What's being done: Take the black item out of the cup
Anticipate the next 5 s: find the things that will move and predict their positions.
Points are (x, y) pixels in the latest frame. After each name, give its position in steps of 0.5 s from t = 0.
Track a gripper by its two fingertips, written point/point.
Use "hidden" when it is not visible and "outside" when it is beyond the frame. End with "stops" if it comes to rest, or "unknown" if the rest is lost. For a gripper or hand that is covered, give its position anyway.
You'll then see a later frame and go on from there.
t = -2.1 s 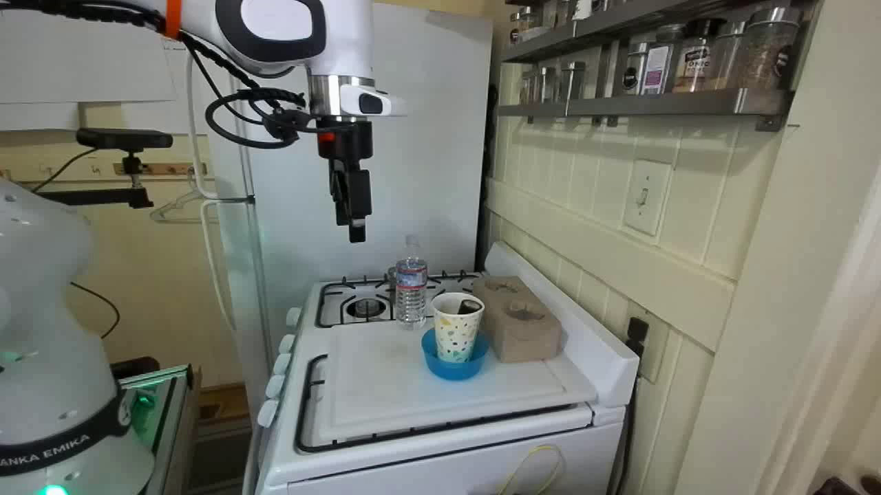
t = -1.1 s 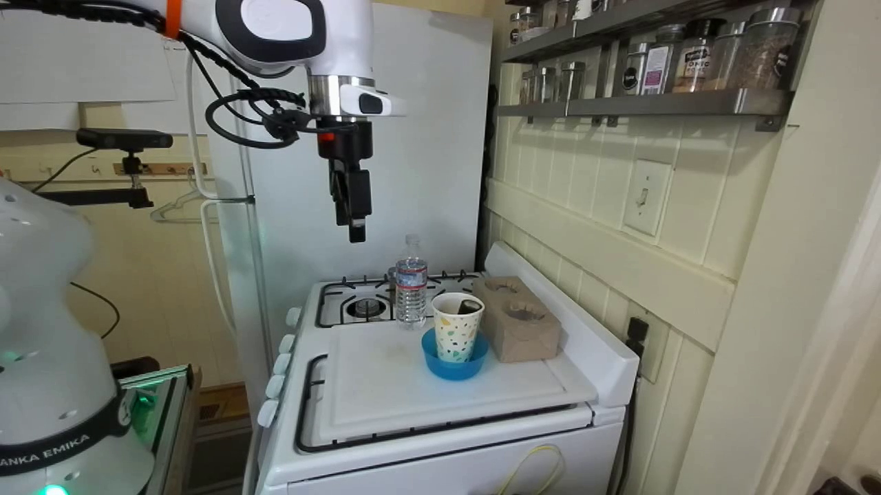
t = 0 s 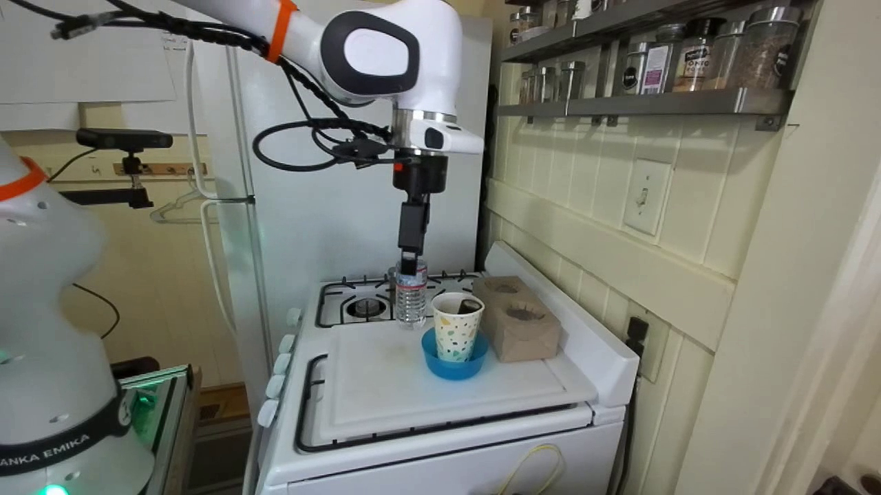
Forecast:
gripper: (409, 275)/(415, 257) (433, 283)/(442, 265) (464, 287)/(471, 270) (474, 272)/(478, 250) (460, 270)/(468, 247) (462, 299)/(469, 276) (465, 309)/(471, 290) (463, 314)/(469, 297) (465, 313)/(471, 296) (468, 303)/(474, 287) (466, 303)/(471, 287)

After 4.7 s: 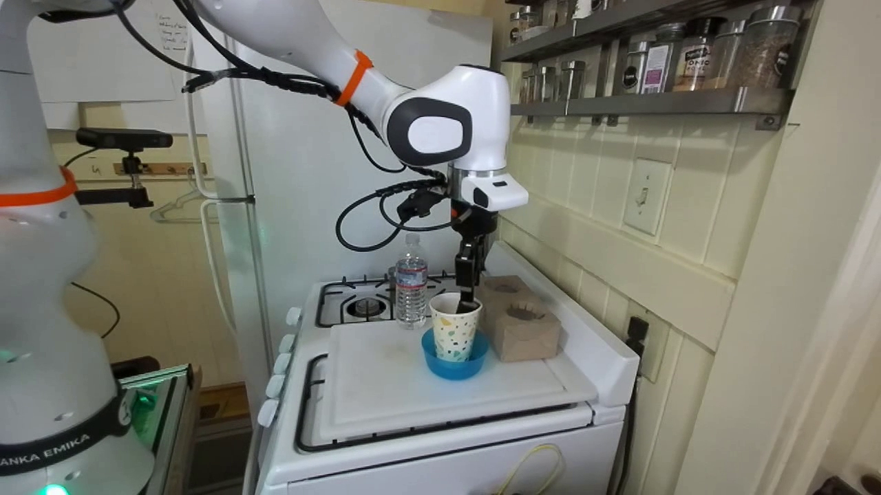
gripper: (468, 302)/(473, 287) (462, 305)/(468, 290) (455, 313)/(462, 298) (453, 313)/(460, 298) (445, 316)/(454, 304) (444, 317)/(452, 308) (455, 308)/(455, 307) (448, 312)/(457, 303) stops

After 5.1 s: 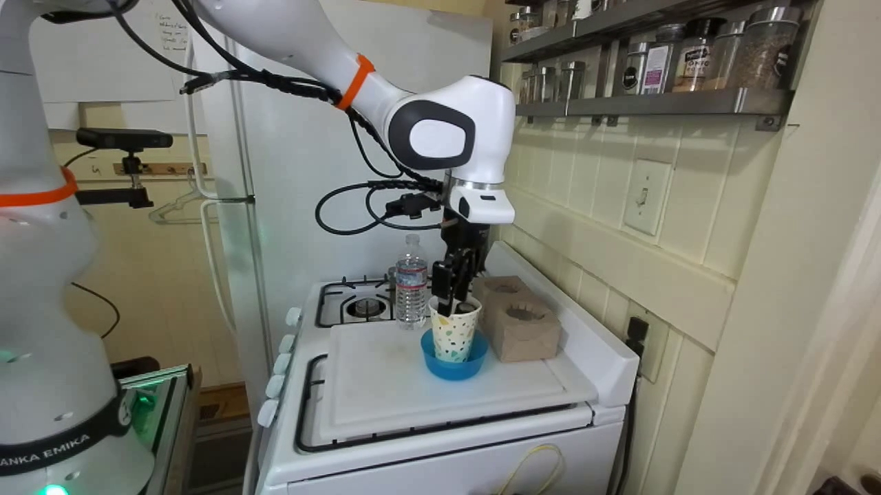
black cylindrical container: (457, 331) (459, 330) (461, 329) (461, 329) (461, 329) (461, 329) (461, 328) (459, 321) (447, 294) (435, 267) (414, 238)
gripper: (445, 316)/(459, 302) (450, 311)/(461, 300) (455, 305)/(467, 294) (462, 304)/(472, 294) (460, 306)/(470, 295) (457, 313)/(466, 303) (461, 318)/(470, 307) (466, 319)/(472, 310) (469, 309)/(474, 302) (462, 268)/(466, 262) (410, 212)/(417, 211)

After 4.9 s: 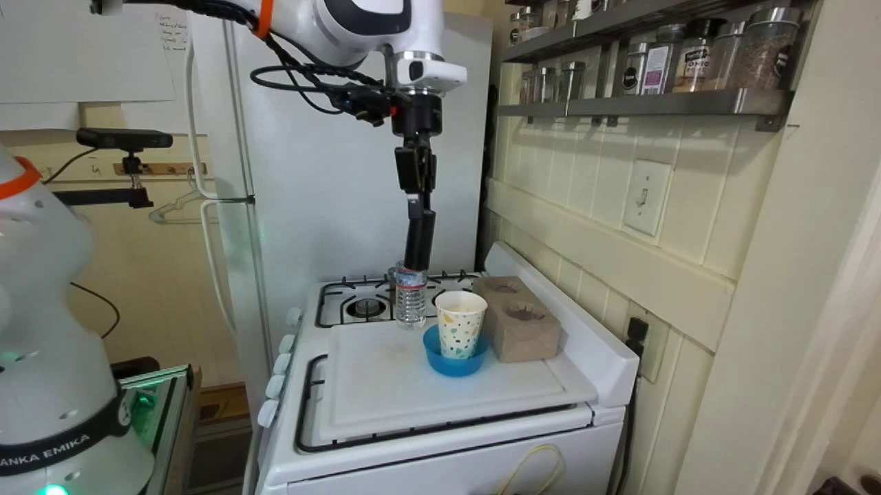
black cylindrical container: (418, 241) (389, 224) (388, 228) (389, 236) (372, 241) (341, 264) (329, 276) (327, 278) (324, 290) (336, 297) (359, 302)
gripper: (418, 219)/(424, 218) (386, 205)/(394, 204) (385, 209)/(393, 209) (380, 226)/(389, 223) (369, 229)/(376, 221) (334, 251)/(343, 242) (321, 266)/(332, 258) (321, 266)/(333, 258) (322, 270)/(334, 263) (310, 300)/(326, 293) (341, 297)/(355, 289)

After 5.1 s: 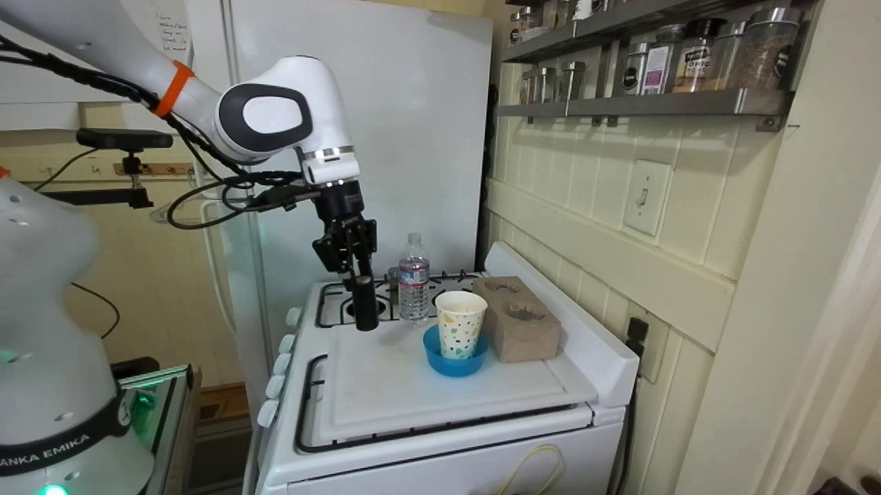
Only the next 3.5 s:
black cylindrical container: (365, 304) (370, 306) (367, 317) (363, 327) (363, 332) stops
gripper: (354, 291)/(368, 282) (360, 291)/(372, 282) (358, 304)/(370, 295) (354, 315)/(367, 306) (356, 318)/(369, 310) (358, 321)/(372, 313) (350, 320)/(379, 304) (338, 299)/(370, 288)

